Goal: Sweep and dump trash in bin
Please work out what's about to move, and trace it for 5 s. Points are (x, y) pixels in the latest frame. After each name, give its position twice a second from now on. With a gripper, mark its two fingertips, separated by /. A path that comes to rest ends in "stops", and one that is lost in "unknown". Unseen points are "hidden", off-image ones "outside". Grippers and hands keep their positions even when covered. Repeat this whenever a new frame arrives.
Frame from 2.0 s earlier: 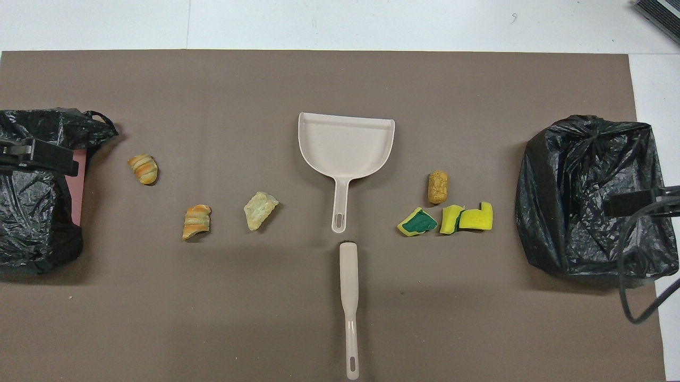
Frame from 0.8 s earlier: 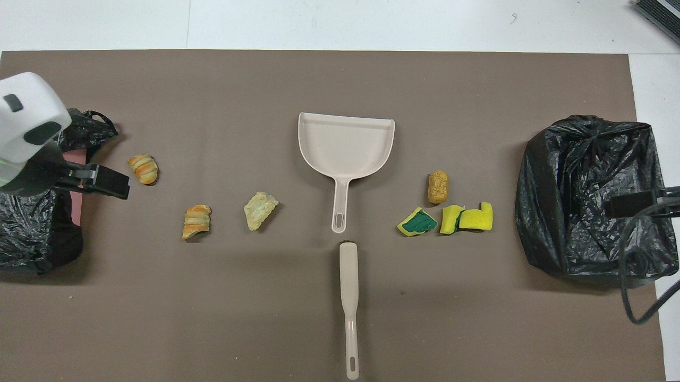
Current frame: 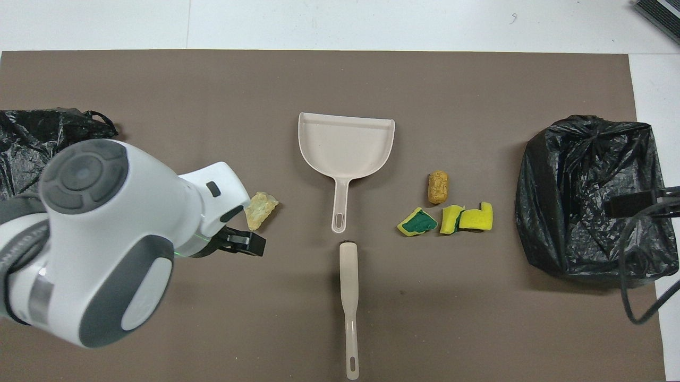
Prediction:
beige hand brush: (350, 303) (350, 303) (350, 303) (351, 304) (347, 301) (311, 285) (261, 236) (191, 194) (135, 183) (112, 186) (122, 192)
robot's left gripper: (251, 247)/(203, 238) (324, 290)/(281, 281) (362, 317)/(321, 306) (372, 333)/(335, 325) (353, 326)/(342, 324) (316, 307)/(305, 307) (269, 256)/(257, 258) (193, 217)/(181, 218) (126, 205)/(115, 204) (108, 207)/(97, 206) (119, 215)/(108, 213)
robot's right gripper: (673, 205)/(610, 209) (673, 205)/(610, 209) (672, 205)/(610, 209) (672, 205)/(610, 209) (672, 205)/(610, 209) (672, 205)/(610, 209) (567, 205)/(511, 207) (423, 197)/(377, 195) (364, 208)/(324, 206) (361, 208)/(324, 205) (348, 207)/(335, 206)

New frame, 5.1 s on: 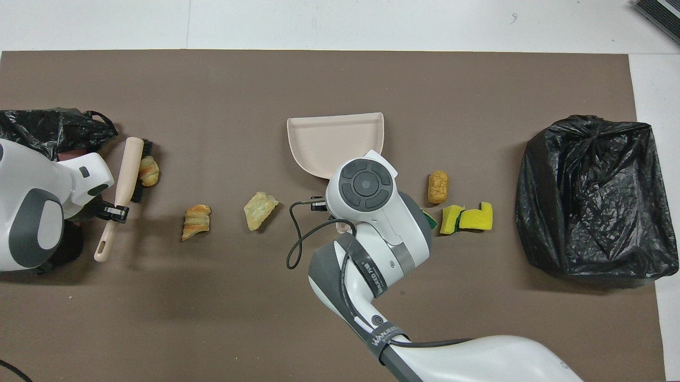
beige dustpan: (338, 151) (328, 161) (336, 206) (329, 228) stops
beige hand brush: (123, 193) (147, 207) (176, 218) (163, 217) (188, 227) (243, 237) (252, 237) (204, 250) (210, 270) (272, 279) (285, 279)
round striped pastry piece: (147, 171) (172, 185) (203, 200) (203, 201) (217, 205) (270, 220) (294, 225) (300, 226) (300, 226) (302, 226) (310, 223)
long striped pastry piece: (197, 222) (200, 225) (208, 231) (208, 231) (208, 231) hidden hidden (232, 246) (246, 248) (313, 258) (324, 250)
pale bread chunk: (259, 210) (259, 210) (259, 210) (259, 210) (266, 211) (292, 214) (317, 214) (323, 214) (323, 214) (324, 214) (333, 211)
robot's left gripper: (121, 217)/(110, 215) (143, 235)/(133, 233) (173, 243)/(162, 241) (156, 241)/(144, 240) (185, 247)/(175, 246) (257, 265)/(246, 263) (272, 261)/(261, 261) (204, 266)/(192, 269) (213, 291)/(202, 293) (286, 303)/(275, 303) (294, 298)/(283, 299)
robot's right gripper: (347, 206)/(335, 206) (374, 194)/(363, 203) (404, 211)/(402, 224) (389, 226)/(389, 239) (380, 230)/(379, 243) stops

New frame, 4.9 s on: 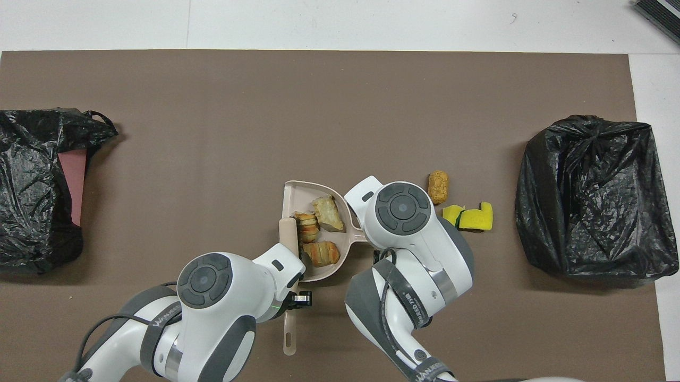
beige dustpan: (320, 232) (347, 214) (437, 188) (577, 187) (652, 210) (667, 211) (643, 202) (557, 172) (512, 159) (493, 156) (473, 154)
beige hand brush: (289, 281) (263, 265) (276, 280) (302, 305) stops
round striped pastry piece: (306, 226) (334, 208) (420, 180) (549, 179) (603, 206) (586, 220) (580, 225) (580, 225) hidden hidden hidden
long striped pastry piece: (320, 253) (348, 237) (432, 215) (564, 215) (624, 238) (607, 249) (601, 253) (601, 253) hidden hidden hidden
pale bread chunk: (328, 213) (360, 197) (450, 173) (583, 170) (639, 191) (616, 196) (615, 192) (616, 192) hidden hidden hidden
robot's left gripper: (297, 301)/(286, 302) (269, 282)/(258, 284) (287, 302)/(275, 304) (312, 328)/(300, 329) (320, 311)/(289, 316) (273, 245)/(233, 253) (210, 190)/(168, 195) (141, 180)/(92, 180) (105, 189)/(47, 186) stops
robot's right gripper: (380, 231)/(379, 244) (410, 222)/(407, 236) (517, 200)/(512, 215) (672, 204)/(667, 220) outside outside outside outside/(671, 221) (561, 211)/(546, 223) (561, 211)/(546, 223) (527, 214)/(511, 223)

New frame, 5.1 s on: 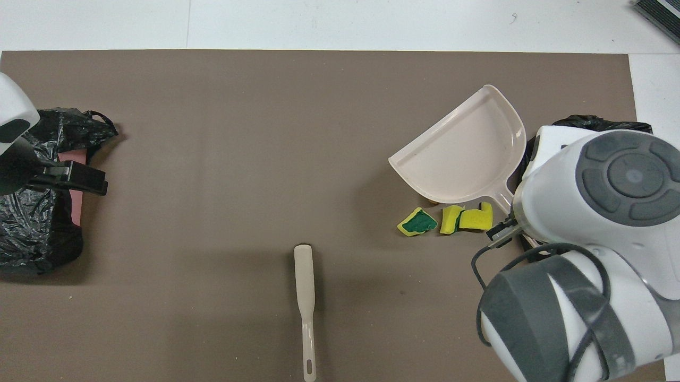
beige dustpan: (471, 154) (425, 122) (354, 125) (303, 135) (295, 136) stops
beige hand brush: (306, 306) (306, 306) (306, 306) (306, 306) (306, 306) (306, 306) (306, 306) (309, 303) (319, 294) (395, 249) (467, 225)
robot's left gripper: (100, 187)/(42, 185) (100, 187)/(42, 185) (99, 187)/(41, 185) (99, 187)/(41, 185) (99, 187)/(41, 185) (99, 187)/(41, 185) (99, 187)/(41, 185) (100, 187)/(42, 185) (110, 180)/(54, 176) (196, 162)/(148, 155) (280, 163)/(238, 160)
robot's right gripper: (526, 213)/(510, 223) (468, 175)/(454, 183) (360, 192)/(346, 193) (304, 192)/(290, 192) (327, 193)/(284, 195) (328, 281)/(285, 287) (335, 327)/(295, 334) (323, 342)/(303, 346) (325, 331)/(313, 332) (399, 288)/(386, 287) (488, 257)/(475, 258)

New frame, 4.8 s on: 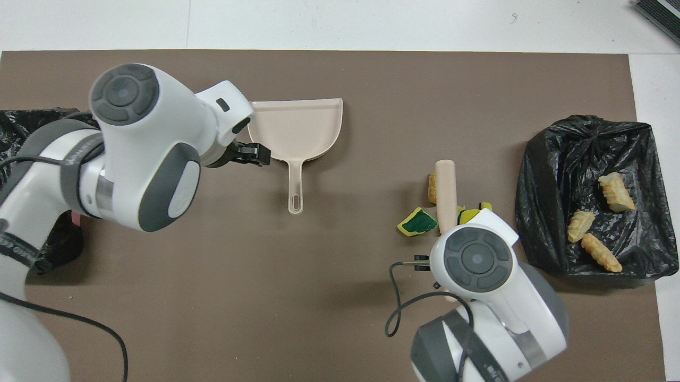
beige dustpan: (295, 136) (295, 136) (295, 136) (299, 136) (286, 129) (240, 138) (224, 170) (251, 217) (268, 227) stops
beige hand brush: (448, 228) (511, 217) (483, 230) (457, 227) (494, 225) (469, 243) (444, 255) (441, 251) (473, 211) (442, 215) (375, 229)
golden brown nugget: (438, 187) (438, 187) (438, 187) (427, 189) (426, 189) (423, 188) (419, 187) (415, 187) (415, 187) (407, 190) (348, 207)
green and yellow sponge piece: (418, 222) (418, 222) (417, 222) (401, 221) (401, 221) (399, 221) (389, 221) (379, 221) (379, 221) (378, 221) (340, 238)
small yellow sponge piece: (450, 219) (450, 219) (444, 221) (422, 232) (421, 232) (417, 234) (403, 237) (392, 238) (392, 238) (392, 238) hidden
large yellow sponge piece: (477, 218) (477, 218) (463, 227) (440, 231) (439, 231) (433, 233) (419, 236) (409, 237) (409, 237) (409, 237) hidden
robot's left gripper: (261, 160)/(217, 156) (306, 175)/(266, 173) (312, 185)/(279, 183) (301, 189)/(288, 189) (280, 184)/(266, 182) (188, 179)/(176, 171) (142, 198)/(138, 184) (184, 230)/(183, 216) (202, 237)/(201, 223) stops
robot's right gripper: (458, 264)/(445, 264) (528, 251)/(516, 253) (503, 258)/(492, 261) (472, 259)/(461, 261) (510, 264)/(497, 265) (493, 282)/(481, 284) (456, 287)/(445, 288) (455, 285)/(443, 286) (495, 239)/(484, 243) (456, 243)/(445, 246) (386, 263)/(376, 265)

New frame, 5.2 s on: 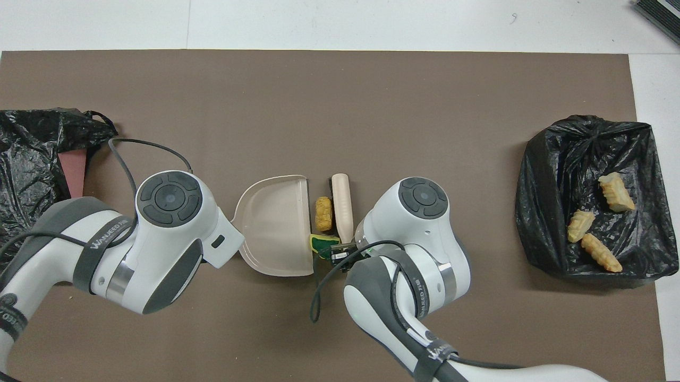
beige dustpan: (269, 227) (269, 227) (269, 227) (269, 227) (269, 227) (268, 226) (266, 223) (263, 213) (244, 198) (218, 172) (189, 157)
beige hand brush: (346, 235) (322, 219) (402, 238) (418, 282) (363, 274) (320, 257) (320, 254) (331, 257) (356, 263) (340, 294) (341, 297)
golden brown nugget: (323, 213) (256, 209) (273, 218) (297, 229) (295, 227) (283, 215) (278, 208) (273, 198) (254, 182) (228, 154) (198, 139)
green and yellow sponge piece: (324, 245) (302, 252) (303, 253) (304, 254) (296, 251) (265, 239) (254, 234) (251, 224) (233, 211) (206, 187) (175, 175)
small yellow sponge piece: hidden hidden (373, 265) (373, 265) (334, 260) (293, 250) (286, 247) (280, 237) (263, 224) (238, 199) (208, 186)
large yellow sponge piece: hidden hidden (379, 247) (379, 247) (338, 241) (300, 233) (291, 230) (288, 221) (269, 206) (244, 180) (216, 164)
robot's left gripper: (203, 237)/(202, 223) (203, 237)/(202, 223) (203, 237)/(202, 223) (203, 237)/(202, 223) (203, 237)/(202, 223) (203, 237)/(202, 223) (200, 233)/(199, 219) (195, 225)/(195, 211) (175, 214)/(175, 200) (142, 192)/(141, 177) (77, 178)/(76, 162)
robot's right gripper: (355, 267)/(344, 268) (329, 258)/(318, 258) (433, 285)/(420, 285) (427, 320)/(416, 320) (362, 309)/(352, 309) (306, 290)/(296, 289) (333, 290)/(323, 292) (342, 292)/(331, 294) (362, 309)/(350, 308) (347, 331)/(336, 332) (355, 332)/(330, 334)

